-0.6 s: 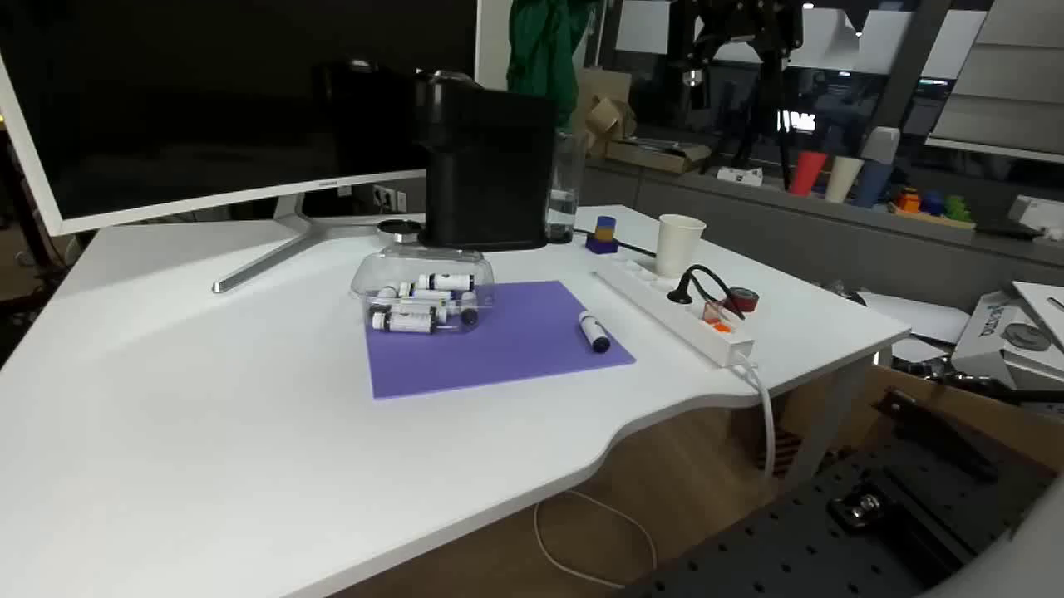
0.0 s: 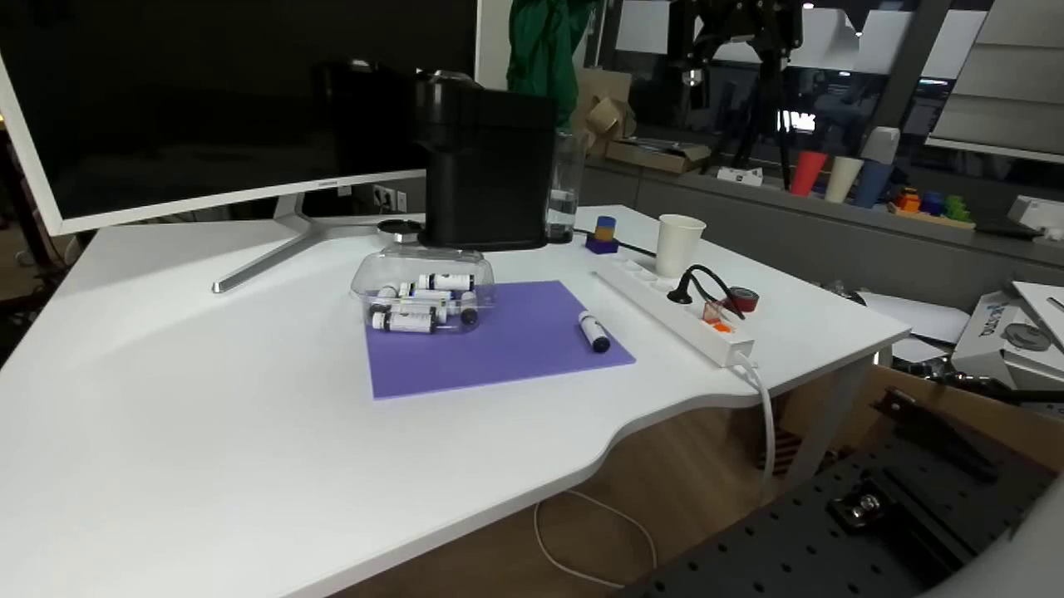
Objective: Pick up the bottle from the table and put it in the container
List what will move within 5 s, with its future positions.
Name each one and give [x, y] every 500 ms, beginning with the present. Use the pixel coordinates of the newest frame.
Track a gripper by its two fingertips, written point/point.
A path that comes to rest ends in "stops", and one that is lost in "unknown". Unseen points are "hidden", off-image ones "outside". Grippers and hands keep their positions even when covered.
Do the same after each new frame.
small white bottle with dark cap: [593, 332] [593, 332] [593, 332] [593, 332] [593, 332] [593, 332] [593, 332] [589, 324] [580, 308] [519, 258] [465, 252]
gripper: [764, 97]/[703, 108] [731, 121]/[672, 133] [672, 215]/[616, 230] [663, 238]/[606, 253] [656, 292]/[599, 305] [652, 339]/[594, 349] [629, 336]/[584, 341] [611, 337]/[594, 339] [595, 319]/[580, 321] [527, 258]/[510, 260] [472, 255]/[455, 258]

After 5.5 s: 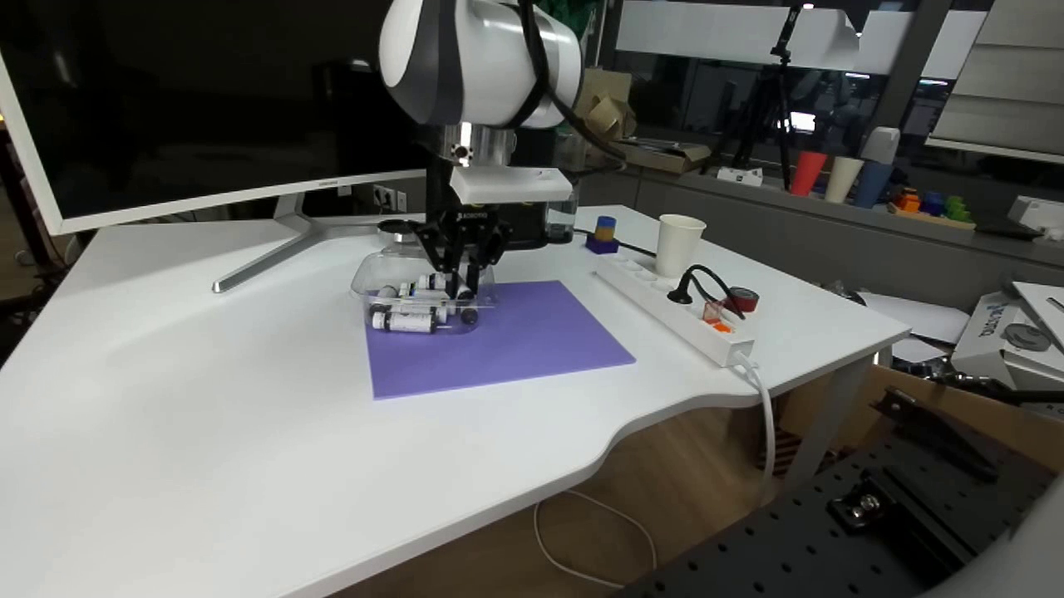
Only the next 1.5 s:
gripper: [470, 289]/[453, 292] [473, 291]/[440, 297] [473, 275]/[419, 284] [516, 226]/[465, 237]

